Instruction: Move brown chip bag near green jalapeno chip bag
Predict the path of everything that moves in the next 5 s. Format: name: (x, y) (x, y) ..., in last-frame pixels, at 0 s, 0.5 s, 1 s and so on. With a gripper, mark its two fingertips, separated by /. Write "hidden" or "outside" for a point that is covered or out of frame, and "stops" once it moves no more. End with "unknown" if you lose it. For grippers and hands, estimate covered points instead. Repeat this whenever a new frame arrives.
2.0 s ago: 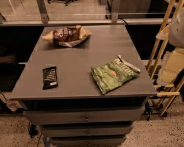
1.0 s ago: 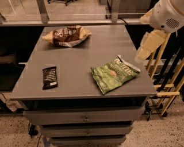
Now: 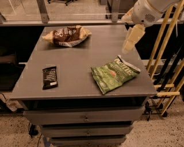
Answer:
robot gripper: (124, 52)/(122, 20) (112, 51)/(110, 23) (103, 51)/(101, 24) (97, 50)/(97, 22) (94, 50)/(92, 22) (91, 50)/(91, 21) (88, 48)/(91, 17) (85, 47)/(87, 16) (80, 47)/(83, 17) (77, 43)/(77, 24) (75, 36)/(75, 31)

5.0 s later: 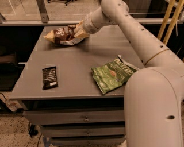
brown chip bag: (67, 35) (68, 34) (72, 33) (82, 30) (87, 32) (91, 37) (95, 42) (98, 46) (98, 46) (96, 52) (95, 54)
robot gripper: (75, 36)/(75, 31) (76, 34)/(76, 31) (79, 32)/(79, 28) (87, 24)/(87, 22) (92, 25)/(92, 23) (97, 30)/(97, 27) (103, 36)/(102, 34) (107, 41)/(106, 39) (106, 41)/(105, 39) (106, 49)/(107, 34) (108, 57)/(109, 24)

